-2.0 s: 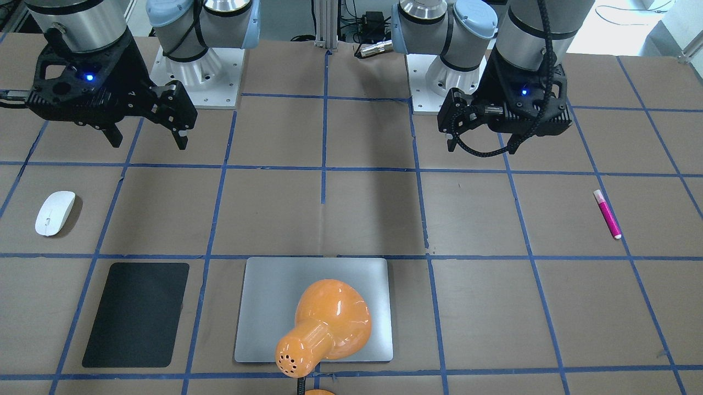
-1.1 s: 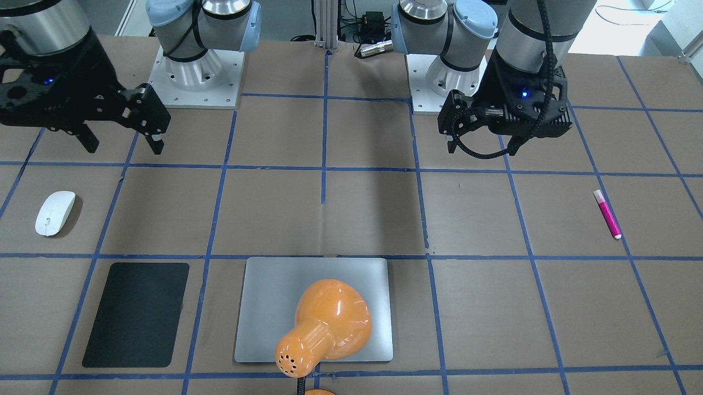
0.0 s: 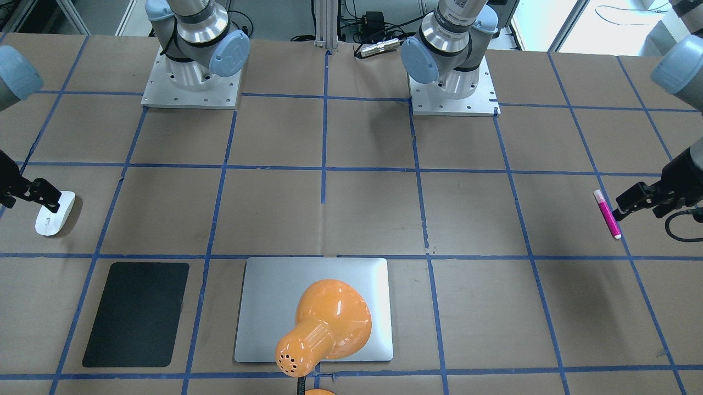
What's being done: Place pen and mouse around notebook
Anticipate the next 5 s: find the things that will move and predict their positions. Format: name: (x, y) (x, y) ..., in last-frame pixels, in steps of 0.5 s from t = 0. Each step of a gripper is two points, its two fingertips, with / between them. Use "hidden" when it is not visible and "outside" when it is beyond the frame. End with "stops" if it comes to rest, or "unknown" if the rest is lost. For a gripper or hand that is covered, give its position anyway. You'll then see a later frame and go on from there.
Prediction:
white computer mouse: (55, 213) (55, 213) (55, 213) (52, 213) (43, 244) (50, 270) (86, 289) (121, 307) (134, 314) stops
pink pen with white cap: (607, 214) (607, 214) (607, 214) (607, 214) (608, 212) (588, 207) (532, 199) (476, 190) (421, 194) (367, 207) (322, 217)
robot's left gripper: (653, 215)/(615, 217) (654, 225)/(618, 229) (640, 225)/(606, 229) (622, 221)/(600, 224) (613, 217)/(608, 218) (605, 211)/(600, 212) (568, 193)/(563, 195) (499, 186)/(494, 190) (401, 199)/(399, 206) (344, 212)/(343, 218) (325, 213)/(324, 220)
robot's right gripper: (56, 209)/(14, 204) (79, 215)/(40, 214) (76, 215)/(38, 214) (70, 216)/(44, 215) (57, 224)/(31, 223) (79, 289)/(47, 291) (140, 322)/(111, 322) (153, 315)/(126, 314) (156, 319)/(112, 318) (140, 296)/(90, 295) (140, 217)/(84, 218)

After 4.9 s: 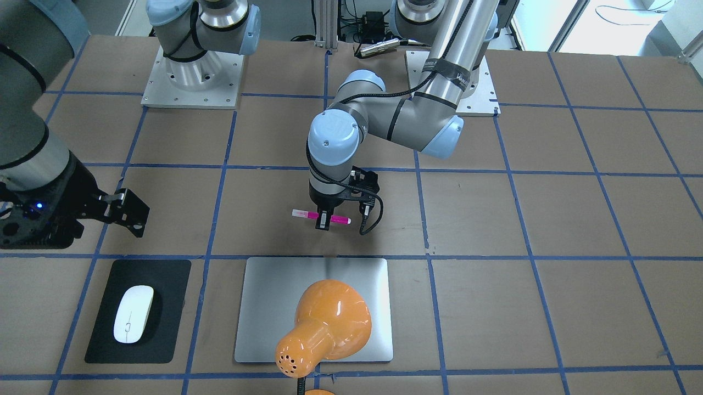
robot's left gripper: (326, 215)/(325, 221) (327, 211)/(325, 217) (339, 210)/(336, 229) (377, 200)/(366, 234) (463, 178)/(436, 206) (505, 155)/(464, 167) (523, 149)/(475, 153) (531, 140)/(482, 144) stops
robot's right gripper: (140, 232)/(85, 233) (137, 155)/(78, 156) (137, 138)/(77, 139) stops

